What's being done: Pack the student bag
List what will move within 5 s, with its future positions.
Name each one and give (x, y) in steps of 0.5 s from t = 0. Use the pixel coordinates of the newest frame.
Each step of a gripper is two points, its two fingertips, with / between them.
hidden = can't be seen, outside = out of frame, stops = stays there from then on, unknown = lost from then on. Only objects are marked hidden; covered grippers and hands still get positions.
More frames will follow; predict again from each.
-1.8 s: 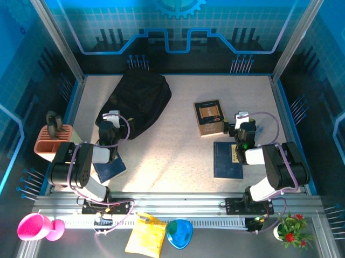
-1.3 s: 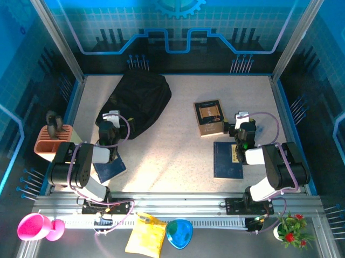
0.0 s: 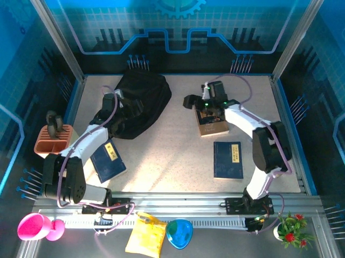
black backpack: (136, 104) (136, 104) (138, 104) (169, 100) (167, 103) (165, 106) (163, 109) (164, 111) stops
robot's left gripper: (122, 110)/(139, 104) (122, 111)/(138, 105) (123, 117)/(139, 111) (128, 119)/(143, 113) (158, 125)/(170, 120) (172, 130)/(179, 128) (163, 142)/(170, 140) (169, 130)/(177, 127) (171, 135)/(181, 131) (181, 130)/(188, 127) (175, 131)/(181, 128)
robot's right gripper: (185, 103)/(200, 107) (154, 110)/(165, 115) (156, 117)/(158, 118) (189, 112)/(191, 112) (188, 114)/(194, 116) (193, 108)/(198, 111) (188, 118)/(189, 119) (187, 121)/(188, 122) stops

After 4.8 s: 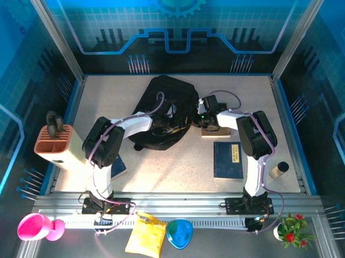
black backpack: (164, 113) (164, 113) (164, 113) (164, 113) (164, 113) (164, 111) (165, 108) (166, 106) stops
robot's left gripper: (179, 130)/(185, 127) (175, 133)/(181, 129) (180, 131)/(185, 128) (181, 130)/(185, 127) (183, 129)/(184, 128) (179, 130)/(179, 130) (174, 132)/(174, 132) (159, 134)/(159, 134) (158, 133)/(158, 133) (159, 132)/(159, 132) (143, 132)/(143, 132)
robot's right gripper: (187, 122)/(188, 123) (187, 122)/(188, 123) (187, 123)/(188, 123) (187, 123)/(188, 123) (187, 123)/(188, 123) (187, 123)/(187, 123) (187, 122)/(187, 122) (188, 116)/(189, 117) (185, 115)/(195, 120) (172, 127)/(179, 132) (178, 128)/(180, 129)

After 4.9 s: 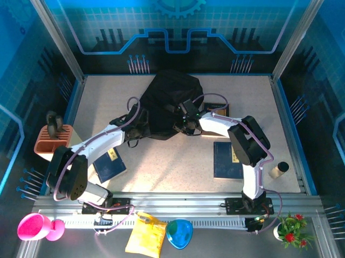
black backpack: (168, 105) (165, 105) (162, 106) (160, 106) (160, 106) (160, 106) (160, 104) stops
robot's left gripper: (144, 132)/(145, 132) (142, 138)/(143, 138) (167, 135)/(167, 135) (171, 135)/(171, 135) (157, 138)/(157, 138) (151, 139)/(151, 139) (149, 138)/(149, 138) (161, 135)/(161, 135) (156, 138)/(156, 138) (149, 140)/(149, 140) (149, 140)/(153, 140)
robot's right gripper: (177, 128)/(179, 129) (180, 122)/(182, 123) (191, 113)/(200, 116) (181, 129)/(191, 134) (187, 129)/(190, 131) (188, 128)/(191, 129) (187, 125)/(190, 127) (181, 123)/(190, 129) (178, 132)/(183, 136) (183, 131)/(185, 132) (185, 130)/(186, 131)

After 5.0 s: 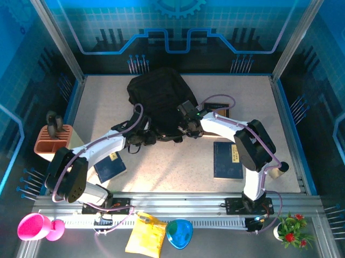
robot's left gripper: (149, 140)/(153, 140) (155, 137)/(167, 139) (159, 140)/(169, 143) (158, 136)/(168, 139) (159, 139)/(163, 140) (159, 139)/(159, 139) (157, 139)/(157, 139) (157, 136)/(157, 136) (164, 136)/(164, 136) (161, 140)/(161, 140) (155, 139)/(155, 139)

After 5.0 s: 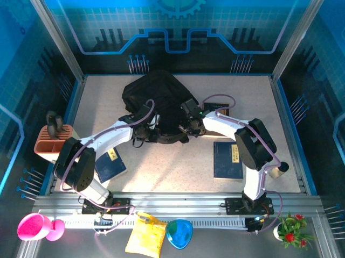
black backpack: (161, 106) (161, 105) (160, 101) (158, 100) (157, 101) (155, 101) (155, 101) (155, 101) (154, 101) stops
robot's left gripper: (155, 139)/(155, 139) (147, 133)/(147, 133) (142, 126)/(142, 126) (124, 122)/(133, 123) (118, 120)/(133, 118) (140, 116)/(155, 112) (184, 117)/(195, 116) (197, 125)/(205, 123) (196, 128)/(205, 126) (198, 127)/(205, 124) (204, 123)/(208, 120)
robot's right gripper: (185, 130)/(186, 130) (186, 126)/(187, 127) (185, 123)/(186, 123) (183, 120)/(184, 121) (169, 125)/(174, 127) (191, 111)/(206, 115) (222, 118)/(231, 120) (222, 121)/(229, 122) (219, 121)/(226, 123) stops

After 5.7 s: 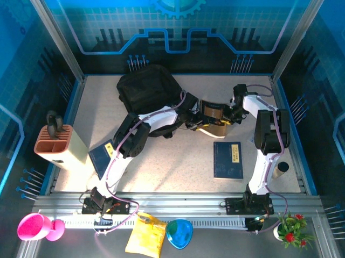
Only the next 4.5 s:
brown and black book: (213, 119) (212, 116) (198, 102) (169, 102) (167, 102) (171, 103) (175, 103) (209, 91) (217, 99) (218, 101)
robot's left gripper: (203, 128)/(207, 125) (205, 126)/(207, 125) (192, 106)/(194, 105) (168, 110)/(169, 109) (168, 110)/(169, 108) (169, 111)/(170, 108) (165, 116)/(170, 107) (166, 113)/(176, 109) (176, 114)/(184, 112) (179, 115)/(183, 115)
robot's right gripper: (223, 122)/(224, 123) (220, 122)/(226, 125) (214, 105)/(221, 115) (184, 107)/(189, 120) (177, 108)/(179, 121) (175, 107)/(175, 115) (181, 107)/(182, 109) (214, 96)/(215, 98) (225, 104)/(226, 105) (224, 105)/(225, 107)

